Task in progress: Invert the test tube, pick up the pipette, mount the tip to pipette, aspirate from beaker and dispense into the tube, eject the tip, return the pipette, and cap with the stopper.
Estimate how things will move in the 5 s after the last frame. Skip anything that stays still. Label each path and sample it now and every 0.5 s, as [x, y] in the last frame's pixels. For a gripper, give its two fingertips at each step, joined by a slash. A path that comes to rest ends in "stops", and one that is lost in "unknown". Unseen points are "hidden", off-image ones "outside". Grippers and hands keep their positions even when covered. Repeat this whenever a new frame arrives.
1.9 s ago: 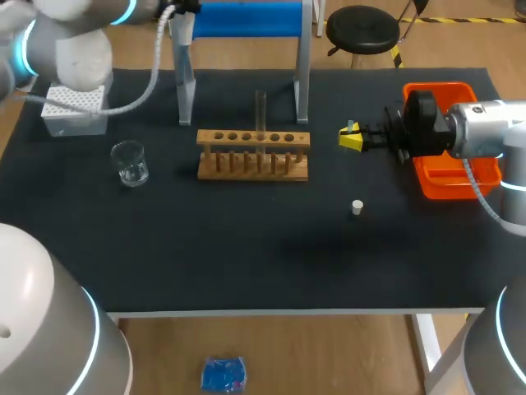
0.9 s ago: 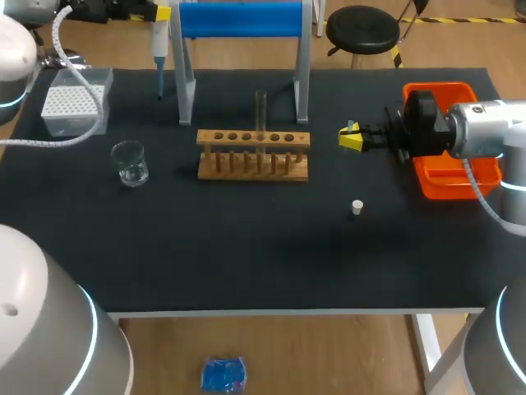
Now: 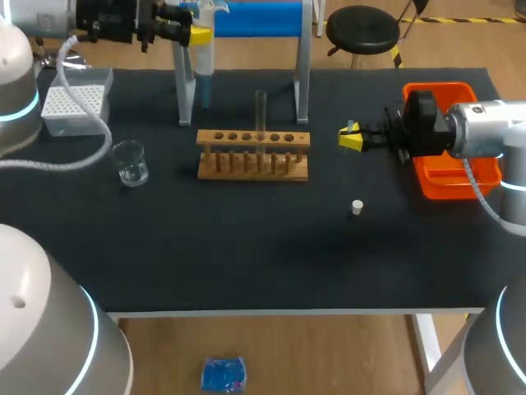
white and blue pipette: [205, 44] [228, 51] [251, 58] [271, 66] [275, 69] stops
translucent blue pipette tip: [349, 135] [349, 135] [349, 135] [349, 135] [349, 135] [346, 137] [330, 144] [314, 152] [299, 156] [286, 149] [277, 148]
robot's left gripper: [214, 24]/[214, 33] [235, 44]/[236, 52] [249, 46]/[250, 55] [283, 43]/[283, 53] stops
robot's right gripper: [336, 139]/[336, 137] [336, 139]/[336, 137] [336, 139]/[336, 137] [337, 139]/[336, 137] [336, 139]/[336, 137] [336, 139]/[336, 137] [330, 137]/[329, 134] [303, 152]/[303, 149] [289, 159]/[288, 156] [276, 152]/[275, 150] [266, 152]/[266, 149]

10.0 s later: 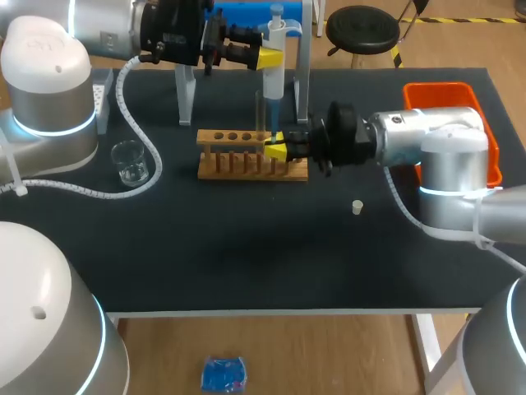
white and blue pipette: [275, 67] [275, 68] [275, 67] [275, 62] [274, 67] [274, 69] [274, 69] [215, 50] [135, 51] [111, 62] [107, 64]
translucent blue pipette tip: [273, 147] [272, 146] [272, 145] [272, 140] [271, 144] [270, 145] [270, 145] [221, 128] [150, 125] [131, 132] [127, 133]
robot's left gripper: [284, 45]/[284, 54] [284, 46]/[284, 55] [284, 45]/[284, 54] [285, 41]/[284, 51] [284, 47]/[284, 56] [284, 47]/[284, 56] [284, 47]/[284, 56] [229, 24]/[230, 34] [131, 20]/[132, 29] [112, 40]/[113, 49] [111, 41]/[112, 51]
robot's right gripper: [262, 149]/[261, 147] [261, 148]/[261, 146] [260, 147]/[260, 144] [260, 143]/[260, 140] [262, 137]/[258, 118] [282, 162]/[277, 124] [294, 169]/[289, 132] stops

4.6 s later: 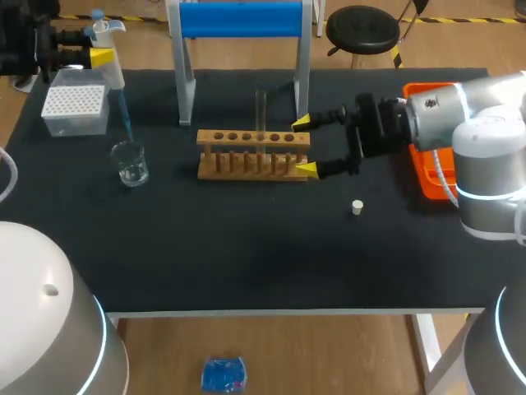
white and blue pipette: [109, 65] [107, 64] [107, 64] [107, 64] [107, 64] [107, 64] [107, 64] [107, 64] [108, 67] [107, 74] [106, 79]
robot's left gripper: [112, 41]/[113, 50] [110, 41]/[111, 50] [110, 41]/[110, 50] [110, 41]/[110, 50] [109, 41]/[110, 50] [109, 41]/[110, 50] [109, 41]/[110, 50] [109, 41]/[110, 50] [112, 42]/[113, 52] [108, 52]/[109, 61] [107, 56]/[108, 64]
robot's right gripper: [293, 169]/[289, 132] [293, 169]/[289, 132] [293, 169]/[289, 132] [247, 174]/[246, 136] [190, 165]/[193, 131] [160, 178]/[167, 144] [163, 188]/[171, 154] [168, 192]/[176, 159] stops

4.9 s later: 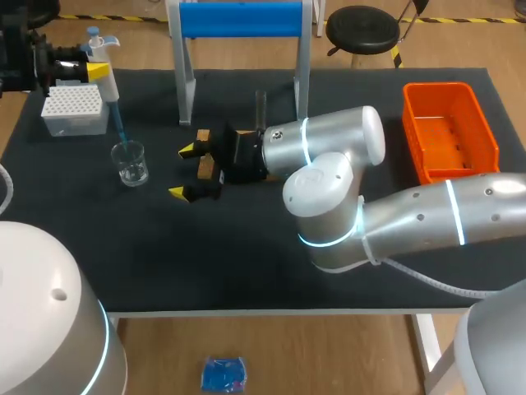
white and blue pipette: [105, 79] [107, 80] [109, 87] [111, 96] [111, 102] [112, 107] stops
translucent blue pipette tip: [124, 142] [126, 142] [127, 148] [128, 154] [129, 157] stops
robot's left gripper: [107, 56]/[108, 64] [108, 56]/[109, 64] [112, 65]/[113, 74] [112, 75]/[114, 83] [115, 80]/[116, 89] [114, 86]/[115, 94] stops
robot's right gripper: [169, 192]/[177, 159] [169, 192]/[177, 159] [169, 192]/[177, 159] [169, 192]/[177, 159] [169, 192]/[177, 159] [169, 192]/[177, 159] [169, 192]/[177, 159] [169, 192]/[177, 159] [161, 147]/[173, 113] [147, 101]/[156, 66] [136, 91]/[144, 58]

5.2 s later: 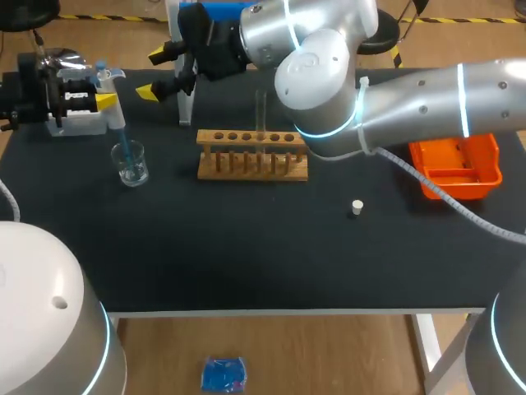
robot's right gripper: [136, 93]/[146, 63] [121, 70]/[127, 49] [105, 54]/[105, 54] [97, 55]/[97, 55] [92, 59]/[92, 59] [93, 62]/[93, 62] [95, 65]/[95, 65] [97, 71]/[97, 71] [97, 78]/[97, 78] [90, 45]/[90, 44] [131, 40]/[138, 16]

